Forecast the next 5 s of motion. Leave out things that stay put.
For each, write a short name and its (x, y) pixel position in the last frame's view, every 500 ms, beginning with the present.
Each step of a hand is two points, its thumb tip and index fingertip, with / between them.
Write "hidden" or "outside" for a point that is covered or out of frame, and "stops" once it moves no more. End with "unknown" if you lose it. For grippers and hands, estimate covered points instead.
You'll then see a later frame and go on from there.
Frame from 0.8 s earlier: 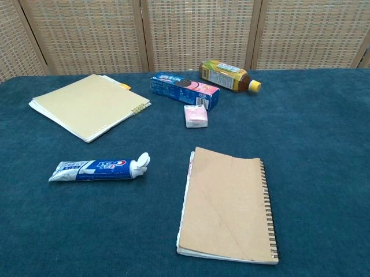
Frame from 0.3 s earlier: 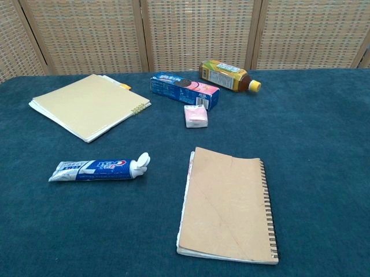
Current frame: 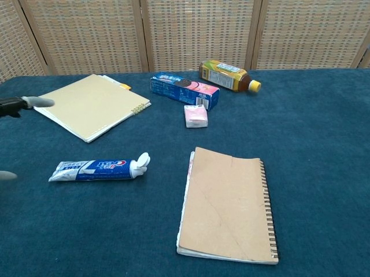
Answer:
blue and white toothpaste tube: (99, 170) (99, 170) (99, 170) (99, 171) (95, 169) (103, 134) (150, 84) (194, 66) (225, 65) (251, 64) (258, 57)
left robot hand: (16, 176)/(54, 103) (71, 173)/(99, 141) (78, 178)/(106, 150) (86, 184)/(109, 160) (88, 178)/(102, 160) (97, 145)/(107, 125) (145, 98)/(149, 75) (188, 81)/(190, 58) (220, 80)/(221, 58) (246, 79)/(246, 57) (252, 71)/(250, 51)

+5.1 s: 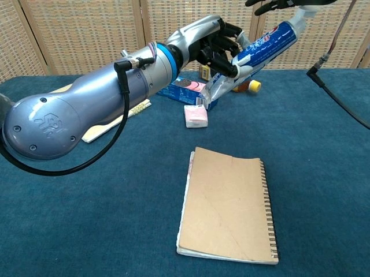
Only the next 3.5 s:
blue and white toothpaste tube: (259, 55) (261, 53) (266, 48) (267, 48) (267, 49) (265, 46) (221, 65) (154, 110)
left robot hand: (252, 69)/(250, 49) (254, 69)/(252, 47) (259, 65)/(257, 43) (264, 62)/(260, 40) (267, 62)/(262, 41) (270, 56)/(261, 35) (224, 76)/(223, 51) (156, 119)/(164, 98)
right robot hand: (283, 0)/(244, 0) (288, 0)/(249, 0) (291, 0)/(252, 0) (292, 0)/(252, 0) (292, 0)/(252, 0) (291, 0)/(251, 0) outside outside

